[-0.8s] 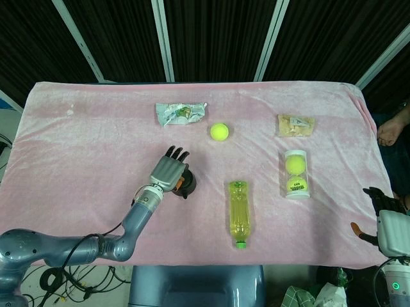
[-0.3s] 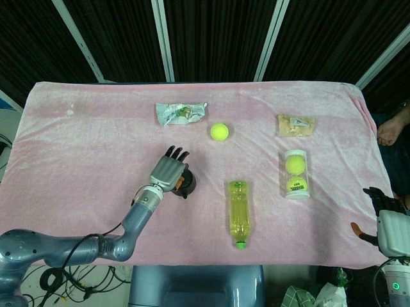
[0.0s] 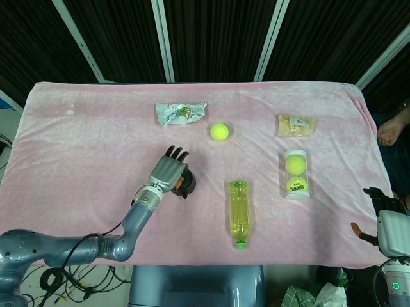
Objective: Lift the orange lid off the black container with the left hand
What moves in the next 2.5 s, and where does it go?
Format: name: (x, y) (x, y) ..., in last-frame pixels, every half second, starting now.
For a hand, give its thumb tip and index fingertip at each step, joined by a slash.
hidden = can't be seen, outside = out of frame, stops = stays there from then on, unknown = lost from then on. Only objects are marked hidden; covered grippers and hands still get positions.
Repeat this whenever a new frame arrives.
black round teapot lid: (183, 178) (183, 178) (184, 177) (172, 169) (156, 172) (154, 176)
left robot hand: (183, 178)/(186, 168) (183, 178)/(187, 168) (185, 176)/(188, 167) (172, 167)/(174, 159) (157, 171)/(159, 163) (155, 176)/(158, 168)

